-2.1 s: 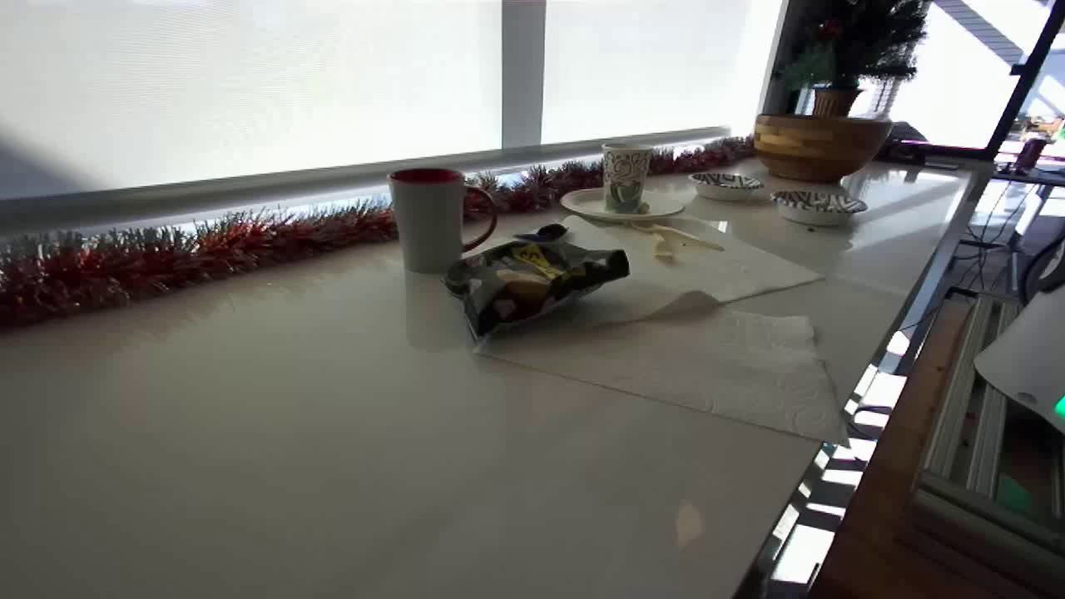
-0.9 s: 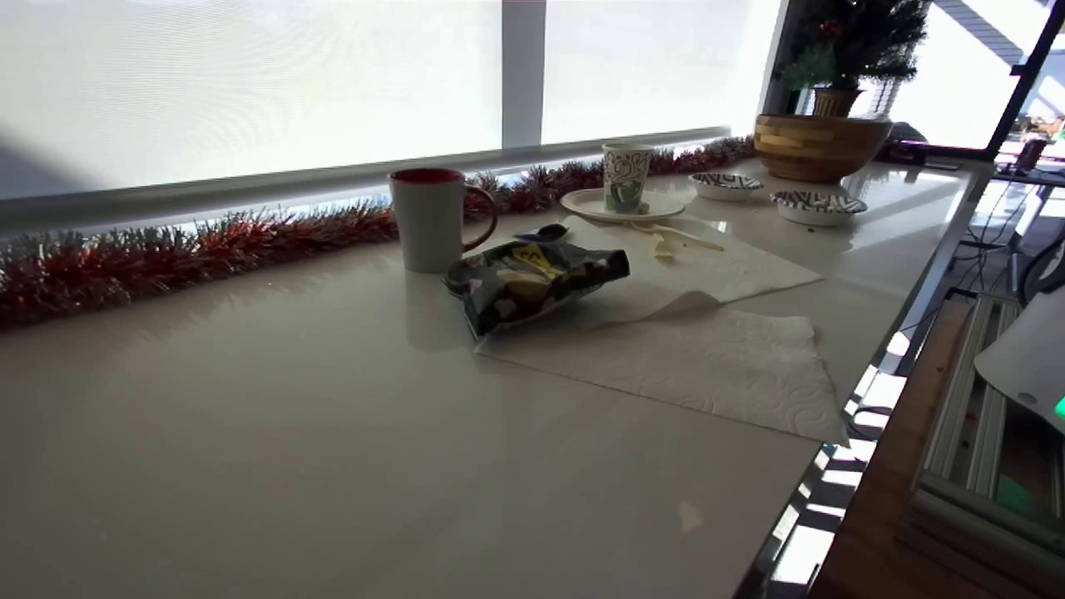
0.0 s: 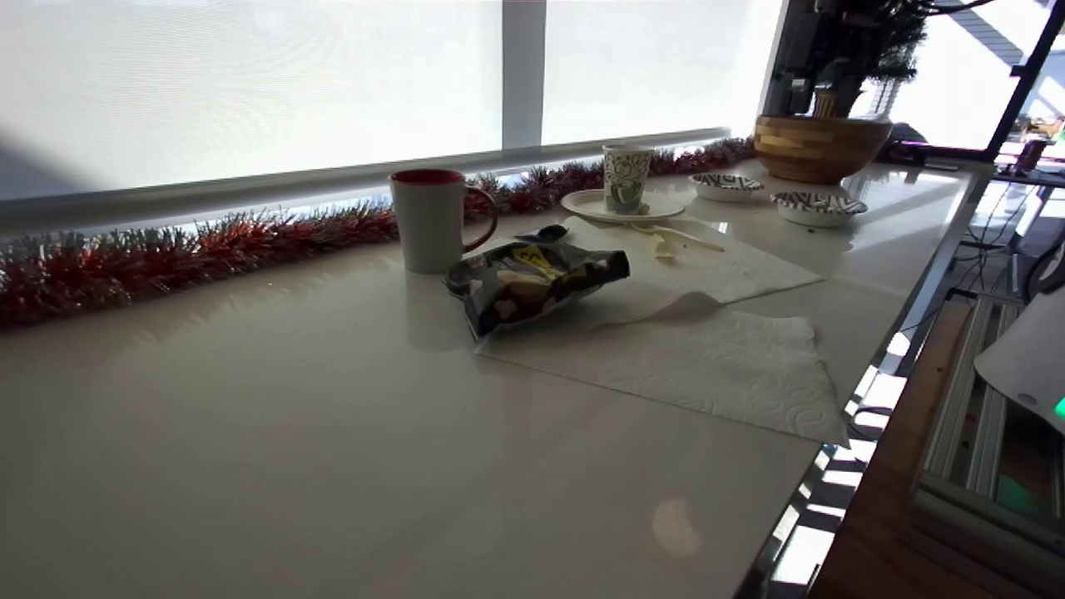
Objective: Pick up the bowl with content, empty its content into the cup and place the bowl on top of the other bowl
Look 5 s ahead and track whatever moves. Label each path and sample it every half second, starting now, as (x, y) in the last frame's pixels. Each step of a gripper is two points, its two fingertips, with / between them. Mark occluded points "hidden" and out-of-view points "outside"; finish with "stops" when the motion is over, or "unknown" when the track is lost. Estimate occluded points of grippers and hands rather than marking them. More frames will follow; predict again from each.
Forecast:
patterned paper bowl: (819, 208) (819, 208) (819, 208) (819, 208) (819, 208) (819, 208) (818, 208) (816, 208) (809, 207) (800, 206) (794, 206)
gripper: (840, 110)/(800, 112) (838, 112)/(798, 114) (811, 129)/(769, 141) (804, 167)/(761, 186) (804, 190)/(761, 210) (795, 204)/(761, 220) (785, 207)/(760, 218) (780, 207)/(758, 216) (771, 205)/(752, 212) (764, 208)/(745, 213) (762, 210)/(743, 215)

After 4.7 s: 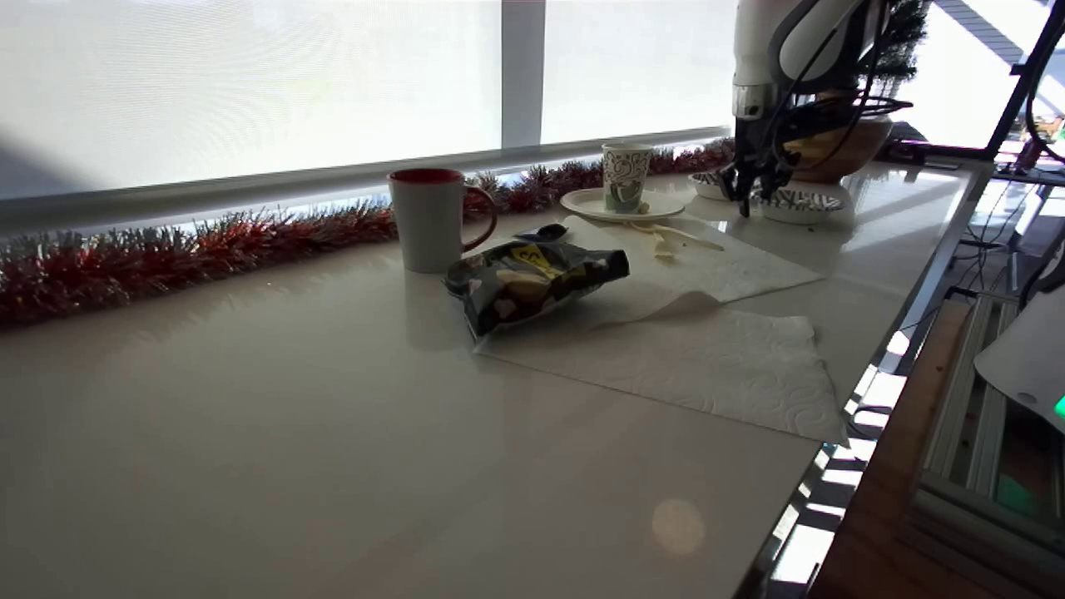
patterned paper bowl: (797, 206) (792, 206) (780, 205) (766, 169) (752, 127) (738, 88) (721, 79) (701, 70) (649, 62) (623, 67) (610, 71)
gripper: (762, 210)/(743, 215) (761, 210)/(742, 215) (749, 211)/(744, 212) (754, 182)/(752, 183) (749, 143)/(748, 144) (716, 87)/(715, 87) (710, 84)/(710, 84) (683, 70)/(682, 70) (631, 62)/(630, 62) (606, 62)/(605, 62) (591, 60)/(590, 59)

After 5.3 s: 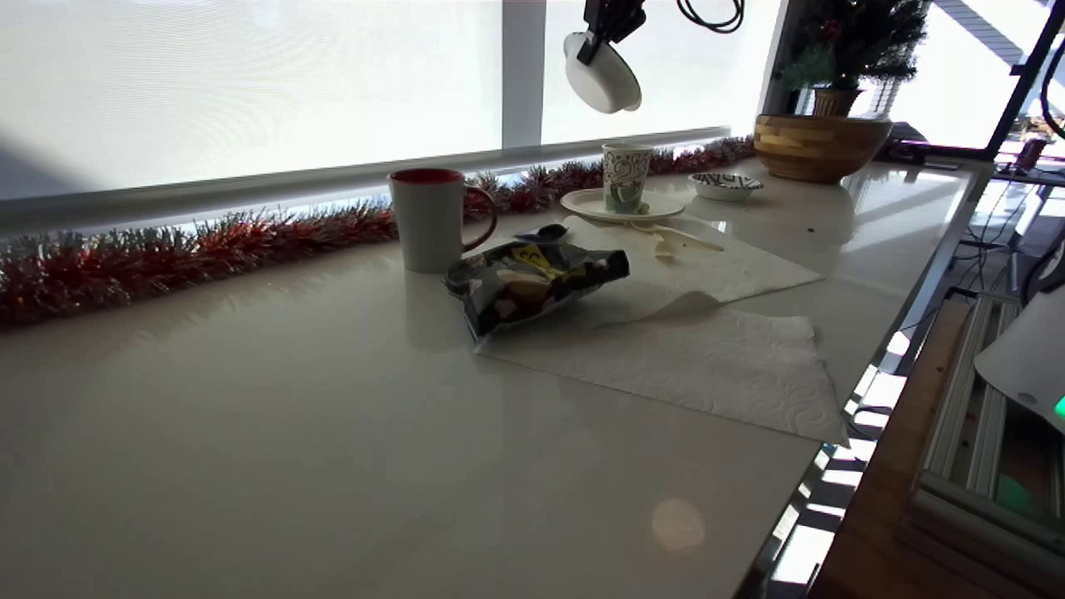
patterned paper bowl: (602, 73) (604, 84) (613, 93) stops
gripper: (585, 63)/(584, 63) (586, 72)/(585, 71) (597, 81)/(597, 80) (604, 79)/(603, 78) (602, 75)/(602, 74) (600, 76)/(599, 75) (600, 75)/(599, 74) (601, 79)/(600, 78) (602, 75)/(601, 74) stops

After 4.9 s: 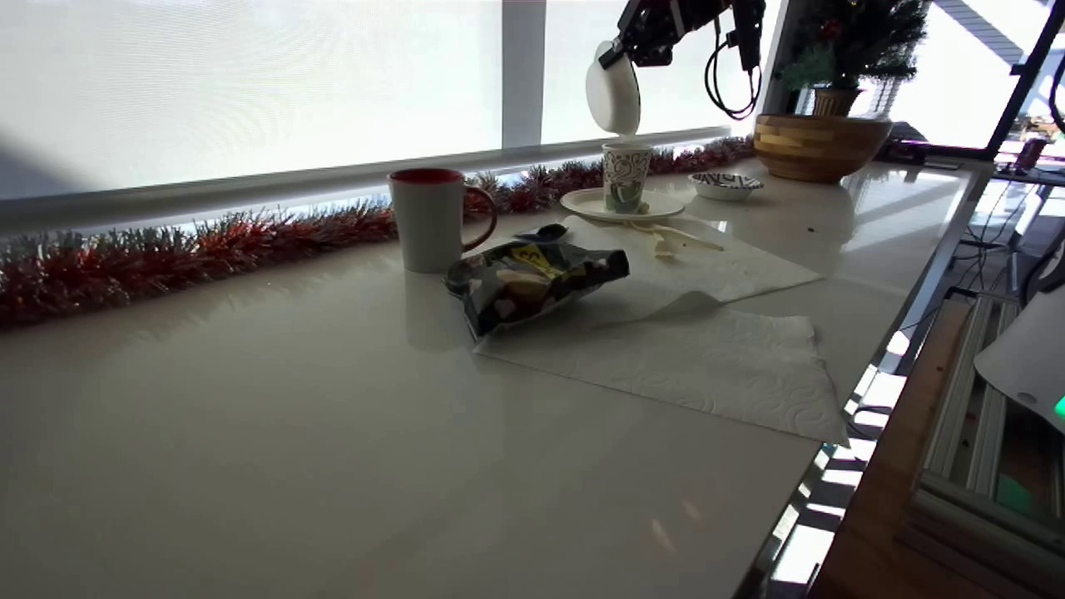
patterned paper bowl: (612, 88) (612, 85) (612, 82) (612, 79) (613, 76) (615, 74) (616, 71) (622, 67) (627, 62) (634, 60) (654, 48)
gripper: (604, 69)/(604, 68) (605, 65)/(604, 63) (606, 60)/(605, 59) (607, 55)/(607, 54) (610, 49)/(609, 48) (612, 48)/(611, 46) (614, 43)/(613, 41) (621, 38)/(621, 37) (630, 32)/(630, 30) (636, 30)/(637, 28) (648, 22)/(648, 21)

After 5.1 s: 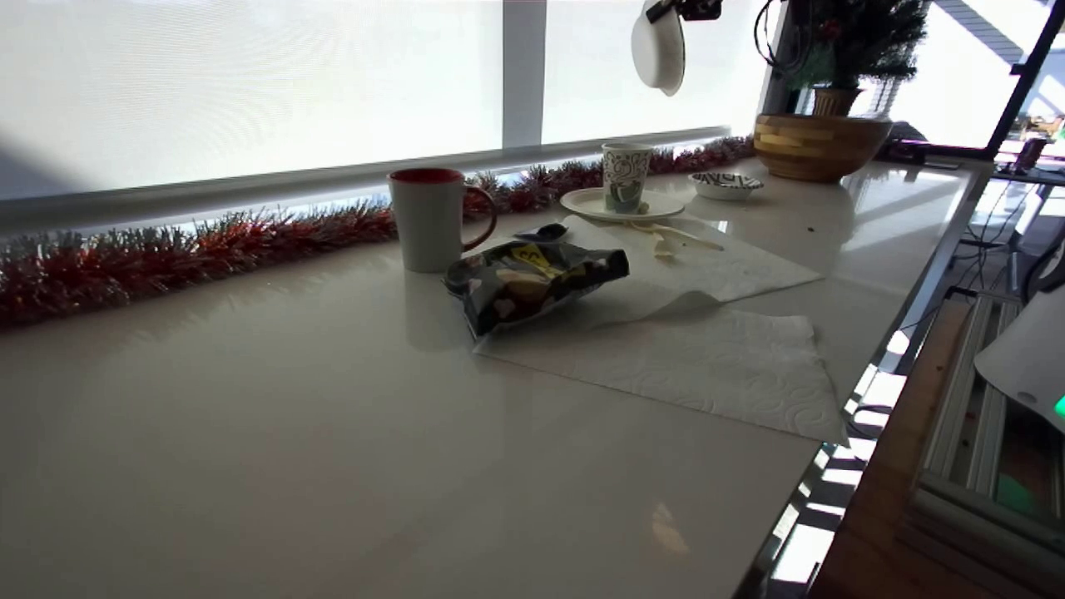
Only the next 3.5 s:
patterned paper bowl: (657, 47) (701, 102) (755, 164) (783, 181) (772, 154) (741, 145) (719, 163) (714, 188)
gripper: (651, 23)/(650, 22) (684, 97)/(683, 96) (731, 164)/(730, 164) (774, 194)/(773, 195) (761, 161)/(761, 162) (721, 149)/(721, 150) (708, 142)/(700, 150) (729, 92)/(706, 107)

